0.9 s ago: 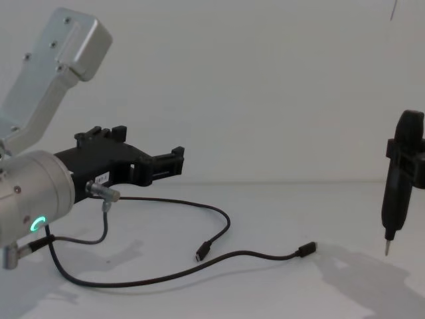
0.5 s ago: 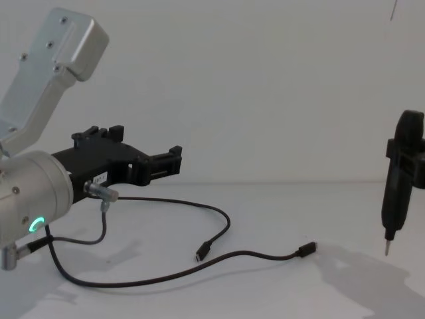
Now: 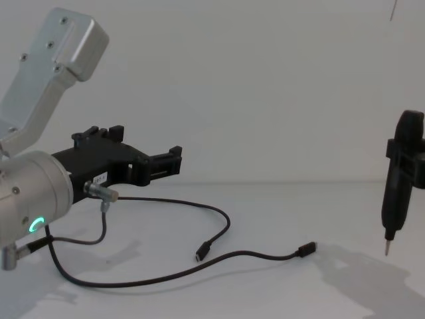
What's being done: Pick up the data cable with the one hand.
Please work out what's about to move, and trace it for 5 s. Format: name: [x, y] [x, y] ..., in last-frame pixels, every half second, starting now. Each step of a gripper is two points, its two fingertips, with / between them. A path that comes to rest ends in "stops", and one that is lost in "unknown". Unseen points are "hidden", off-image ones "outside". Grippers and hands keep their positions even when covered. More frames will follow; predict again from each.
black data cable: [169, 244] [169, 244] [169, 244] [169, 244] [169, 244] [169, 244] [169, 244] [168, 243] [167, 239] [169, 230] [168, 214]
black test pen: [401, 177] [401, 177] [401, 177] [401, 177] [401, 177] [401, 177] [401, 177] [401, 177] [400, 172] [392, 143] [376, 107]
left gripper: [177, 153]/[118, 132] [183, 155]/[125, 133] [203, 174]/[150, 149] [218, 202]/[171, 174] [230, 223]/[187, 193] [239, 246]/[199, 213] [241, 257]/[205, 227] [236, 257]/[213, 236] [228, 248]/[221, 240] [229, 228]/[224, 221] [224, 194]/[219, 186]
right gripper: [391, 149]/[408, 146] [391, 149]/[408, 146] [391, 149]/[408, 146] [391, 149]/[408, 146] [391, 149]/[408, 146] [391, 149]/[408, 146] [391, 149]/[408, 146] [391, 149]/[408, 146] [390, 143]/[407, 140] [385, 114]/[401, 112] [369, 77]/[386, 76]

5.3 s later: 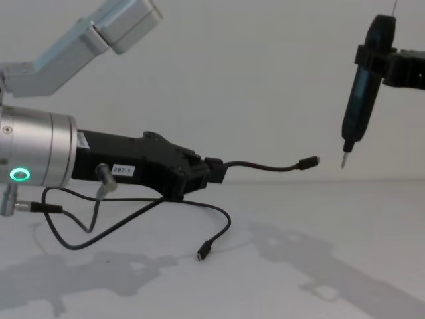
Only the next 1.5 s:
black test pen: [366, 86] [352, 67] [347, 70] [343, 73]
left gripper: [220, 173]/[216, 165] [218, 166]/[214, 158] stops
right gripper: [360, 55]/[377, 54] [347, 37]/[363, 37] [341, 40]/[357, 40] [337, 43]/[353, 43]

